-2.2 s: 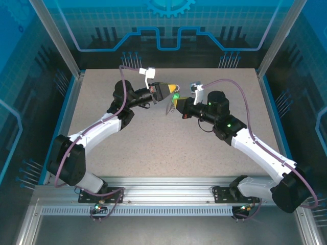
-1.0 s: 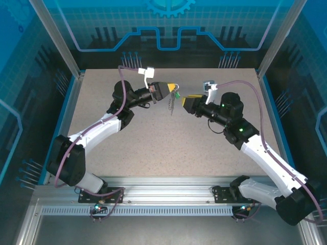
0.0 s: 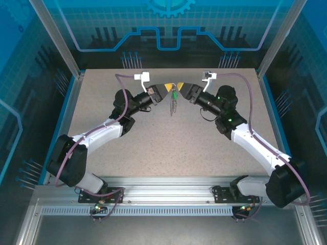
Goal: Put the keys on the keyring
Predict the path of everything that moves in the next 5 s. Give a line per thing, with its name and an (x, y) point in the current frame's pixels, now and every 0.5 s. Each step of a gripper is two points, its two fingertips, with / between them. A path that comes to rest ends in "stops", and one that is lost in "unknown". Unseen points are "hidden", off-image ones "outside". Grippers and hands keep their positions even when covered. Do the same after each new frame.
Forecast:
key with green tag: (175, 95) (175, 95) (175, 94) (174, 93) (174, 92) (175, 90) (175, 88) (176, 92) stops
robot's left gripper: (171, 85)/(171, 85) (171, 85)/(172, 85) (171, 85)/(172, 85) (171, 85)/(171, 85) (171, 85)/(171, 85) (167, 81)/(169, 82) (165, 77)/(168, 79) (170, 78)/(171, 80) (171, 80)/(172, 81) (172, 81)/(173, 82) (175, 82)/(176, 82)
robot's right gripper: (179, 84)/(182, 85) (176, 84)/(178, 85) (174, 85)/(175, 85) (175, 85)/(175, 85) (174, 85)/(174, 85) (177, 83)/(177, 83) (179, 80)/(179, 80) (177, 82)/(177, 82) stops

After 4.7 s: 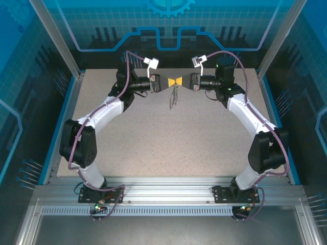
metal keyring with oval plate: (174, 96) (175, 96) (175, 95) (176, 96) (175, 97) (172, 97) (173, 97) (172, 96) (172, 95) (168, 93) (167, 92)
robot's right gripper: (176, 81)/(176, 81) (176, 82)/(176, 82) (176, 81)/(176, 81) (177, 77)/(179, 78) (186, 87)/(189, 88) (178, 98)/(184, 97) (175, 96)/(182, 95) (175, 95)/(176, 95) (174, 96)/(175, 95) (171, 95)/(171, 95) (168, 94)/(168, 94)

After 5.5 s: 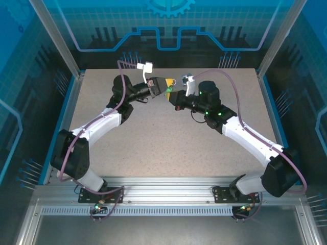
robot's right gripper: (167, 94)/(168, 94) (169, 95)/(172, 94) (178, 93)/(183, 92) (178, 85)/(182, 84) (175, 83)/(177, 83) (176, 80)/(176, 80) (174, 81)/(174, 81) (172, 82)/(172, 82) (176, 88)/(176, 88) (179, 85)/(181, 85) (176, 83)/(178, 83)

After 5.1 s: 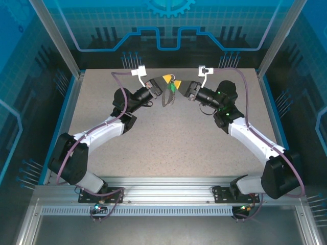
metal keyring with oval plate: (169, 92) (166, 91) (165, 90) (164, 88) (162, 87) (162, 87) (164, 87) (171, 94) stops
key with green tag: (173, 87) (170, 88) (168, 88) (166, 88) (165, 87) (164, 86) (165, 86) (173, 89) stops
robot's left gripper: (170, 76)/(170, 76) (170, 76)/(170, 76) (170, 76)/(170, 76) (168, 75)/(168, 75) (166, 75)/(166, 75) (165, 74)/(165, 74) (164, 73)/(164, 73) (170, 77)/(170, 77) stops
robot's right gripper: (175, 82)/(177, 82) (173, 83)/(174, 83) (173, 82)/(173, 82) (170, 82)/(170, 82) (169, 81)/(169, 81) (168, 81)/(168, 81) (167, 80)/(167, 80) (177, 88)/(178, 88) (179, 88)/(180, 88) (177, 79)/(179, 79) (175, 78)/(177, 78)

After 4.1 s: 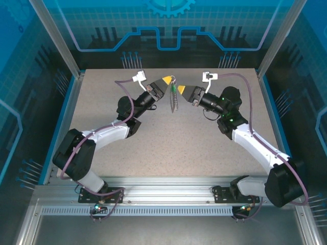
metal keyring with oval plate: (174, 95) (172, 94) (170, 92) (170, 93) (171, 92) (169, 92) (169, 94) stops
robot's left gripper: (170, 78)/(170, 78) (170, 78)/(170, 78) (170, 78)/(170, 78) (171, 78)/(171, 78) (170, 77)/(170, 77) (163, 74)/(163, 73) (164, 74)/(165, 74) (167, 80)/(167, 80) stops
robot's right gripper: (179, 87)/(181, 87) (176, 78)/(178, 78) (175, 77)/(176, 77) (174, 78)/(174, 78) (174, 77)/(174, 77) (175, 77)/(176, 77) (171, 79)/(171, 79) stops

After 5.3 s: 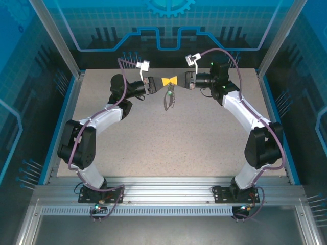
robot's right gripper: (171, 81)/(171, 81) (175, 79)/(177, 79) (179, 87)/(181, 87) (177, 83)/(178, 83) (176, 83)/(176, 83) (175, 83)/(176, 83) (173, 85)/(173, 85) (171, 86)/(171, 86) (170, 85)/(170, 85) (181, 96)/(183, 95) (184, 83)/(186, 82)

